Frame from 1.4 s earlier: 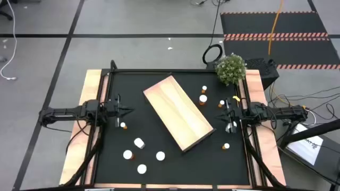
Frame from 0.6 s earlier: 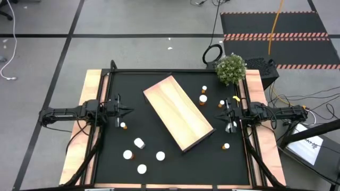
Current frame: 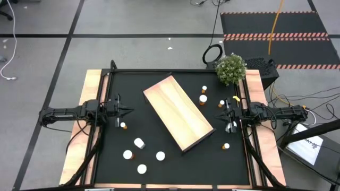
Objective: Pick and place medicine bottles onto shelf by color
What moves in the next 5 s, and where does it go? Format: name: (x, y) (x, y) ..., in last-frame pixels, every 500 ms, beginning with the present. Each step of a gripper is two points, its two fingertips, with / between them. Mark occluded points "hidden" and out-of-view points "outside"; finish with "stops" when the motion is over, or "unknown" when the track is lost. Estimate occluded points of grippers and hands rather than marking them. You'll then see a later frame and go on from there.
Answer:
left gripper: (134, 109)/(134, 110) (134, 109)/(134, 110) (134, 109)/(134, 110) (134, 109)/(134, 110) (134, 109)/(134, 110) (134, 109)/(134, 110) (132, 106)/(132, 107) (127, 102)/(127, 103) (122, 98)/(122, 99) (118, 91)/(118, 92) (125, 95)/(125, 96)

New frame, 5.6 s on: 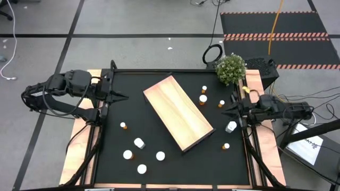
left gripper: (129, 97)/(129, 98) (138, 99)/(138, 100) (141, 110)/(141, 111) (137, 123)/(136, 124) (137, 132)/(133, 138) (144, 140)/(135, 150) (145, 140)/(136, 151) (145, 140)/(136, 150) (144, 140)/(136, 149) stops
right gripper: (221, 112)/(221, 113) (217, 103)/(217, 105) (213, 102)/(213, 103) (205, 98)/(205, 99) (205, 106)/(205, 107) (198, 112)/(198, 114) stops

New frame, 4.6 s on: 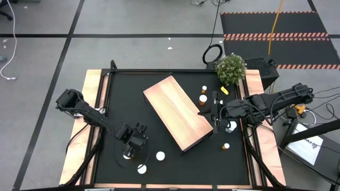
white medicine bottle: hidden hidden hidden hidden (152, 104) (156, 96) (158, 95) (159, 94) (158, 93) hidden hidden
left gripper: (143, 141)/(137, 147) (144, 140)/(137, 146) (146, 133)/(140, 139) (151, 116)/(145, 122) (155, 102)/(149, 108) (159, 93)/(154, 99) (161, 92)/(155, 98) (161, 92)/(156, 97) (161, 91)/(155, 96) (162, 89)/(155, 96) (164, 86)/(152, 98)

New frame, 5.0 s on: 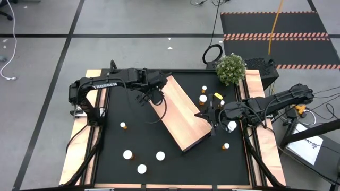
left gripper: (164, 86)/(152, 98) (162, 86)/(151, 99) (160, 86)/(151, 100) (153, 93)/(149, 107) (150, 106)/(150, 119) (151, 119)/(152, 131) (152, 121)/(153, 133) stops
right gripper: (194, 115)/(194, 116) (194, 115)/(194, 116) (194, 115)/(194, 116) (195, 115)/(195, 116) (203, 113)/(204, 115) (215, 111)/(216, 116) (221, 114)/(225, 125) (224, 119)/(229, 132) (225, 120)/(230, 133) (227, 122)/(231, 133) (227, 123)/(231, 132)

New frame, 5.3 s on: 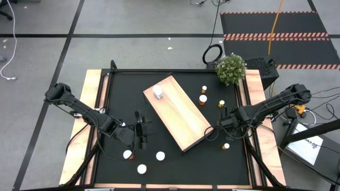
white bottle with blue label: hidden hidden (227, 119) (226, 114) (225, 112) (224, 112) (224, 112) (220, 108) (217, 105) (211, 100) (199, 92)
left gripper: (152, 121)/(154, 134) (152, 121)/(154, 134) (152, 121)/(154, 134) (152, 121)/(154, 134) (152, 121)/(154, 133) (153, 120)/(156, 133) (153, 120)/(156, 133) (155, 120)/(158, 132) (157, 120)/(159, 132) (159, 117)/(162, 129) (168, 105)/(171, 117)
right gripper: (227, 124)/(231, 132) (227, 122)/(231, 130) (226, 117)/(228, 125) (224, 111)/(226, 119) (224, 108)/(225, 116) (223, 109)/(224, 117) (222, 109)/(223, 116) (218, 106)/(219, 113) (215, 103)/(215, 109) (209, 98)/(209, 104) (198, 91)/(197, 94)

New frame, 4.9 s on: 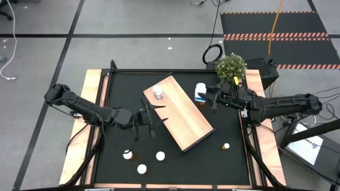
white bottle with blue label: (200, 93) (195, 90) (195, 89) (195, 89) (196, 88) (196, 88) (195, 88) (195, 90) (195, 92) (194, 94) (195, 103)
left gripper: (166, 106)/(168, 118) (177, 98)/(183, 113) (183, 89)/(194, 103) (183, 87)/(196, 101) (183, 84)/(197, 99) (183, 84)/(198, 98) (185, 85)/(196, 95) (187, 87)/(195, 97) (188, 89)/(194, 99) (189, 91)/(193, 101) (191, 99)/(194, 110)
right gripper: (199, 91)/(198, 95) (194, 88)/(193, 92) (194, 87)/(193, 91) (195, 86)/(194, 90) (195, 86)/(195, 89) (195, 85)/(195, 89) (195, 85)/(195, 90) (195, 86)/(193, 93) (195, 87)/(192, 96) (194, 89)/(191, 100) (199, 93)/(200, 107)

